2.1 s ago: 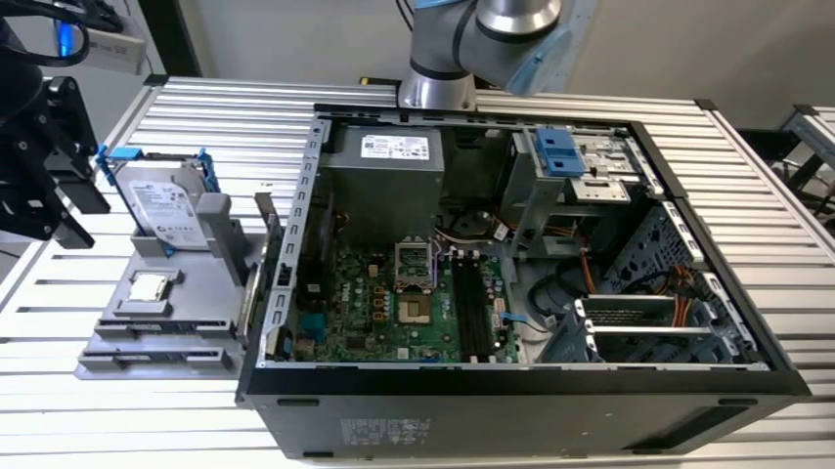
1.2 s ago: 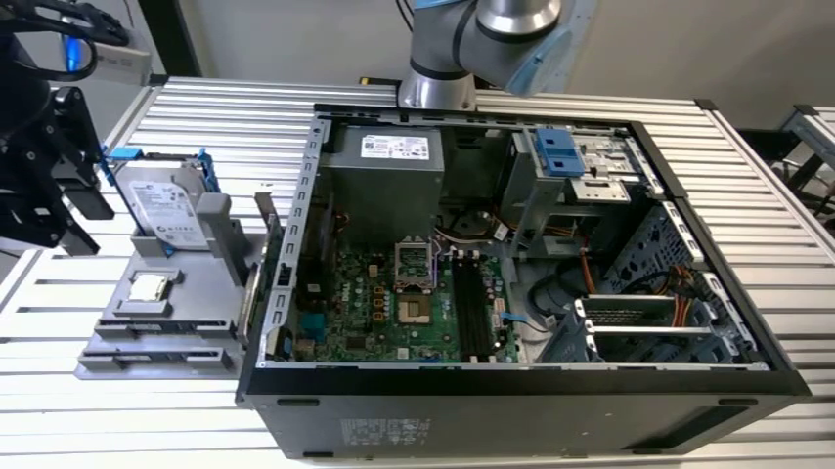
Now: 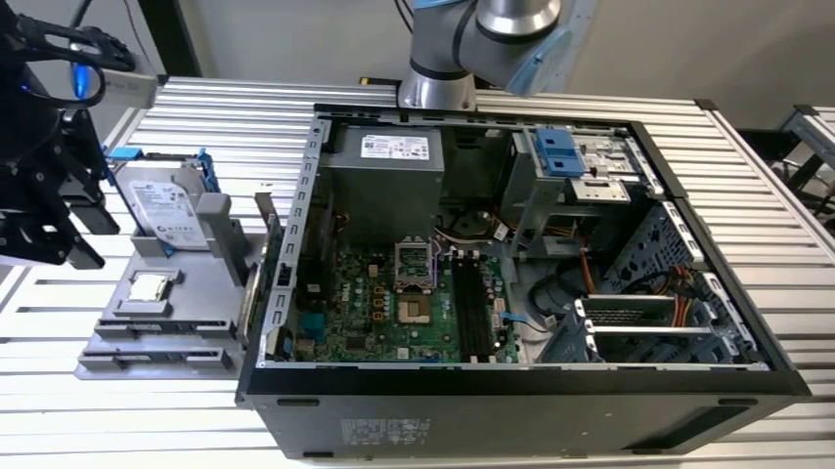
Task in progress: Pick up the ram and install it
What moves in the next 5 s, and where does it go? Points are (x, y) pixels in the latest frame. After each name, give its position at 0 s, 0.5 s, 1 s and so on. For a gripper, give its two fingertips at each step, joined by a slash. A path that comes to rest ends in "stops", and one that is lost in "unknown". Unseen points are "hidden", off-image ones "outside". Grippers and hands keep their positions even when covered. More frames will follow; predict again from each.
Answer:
gripper: (110, 199)/(72, 283) (113, 208)/(76, 293) (117, 216)/(81, 301) (120, 224)/(86, 309) (123, 232)/(90, 317) (126, 240)/(93, 323) (129, 248)/(97, 332) (131, 256)/(100, 340) (134, 263)/(105, 346) (138, 268)/(110, 351) (141, 274)/(114, 356)

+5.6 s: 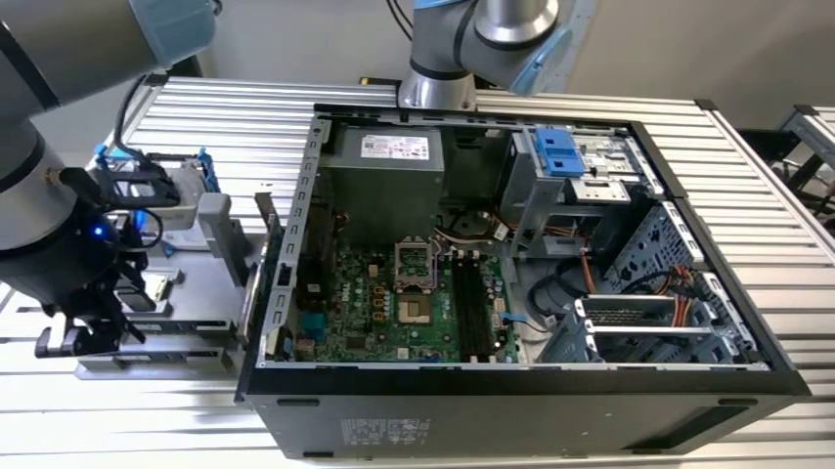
gripper: (145, 280)/(119, 362) (150, 286)/(122, 366) (152, 292)/(125, 372) (153, 303)/(126, 384) (158, 308)/(128, 388) (160, 310)/(129, 390) (162, 313)/(132, 393) (162, 313)/(132, 393) (153, 355)/(153, 355) stops

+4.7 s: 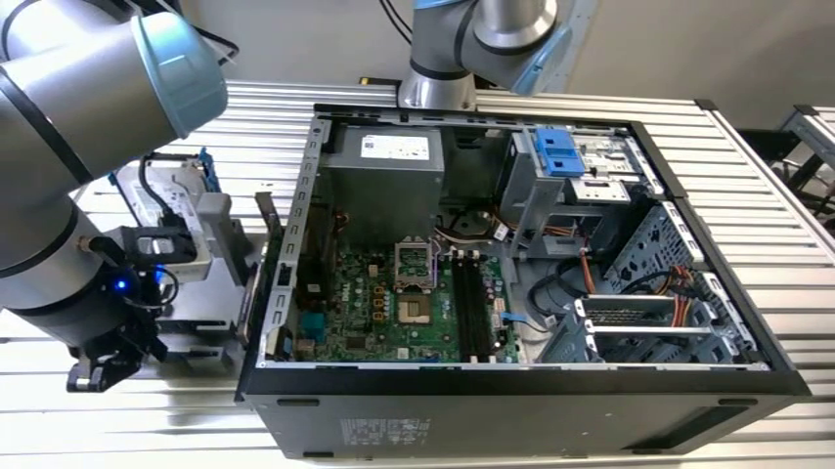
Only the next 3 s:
RAM stick: (154, 357) (153, 356) (148, 349) (141, 339) (133, 330) (124, 318) (114, 306)
gripper: (153, 355)/(153, 355) (153, 355)/(153, 355) (147, 348)/(147, 348) (138, 338)/(138, 338) (130, 327)/(130, 327) (120, 314)/(120, 314) (109, 301)/(109, 301)

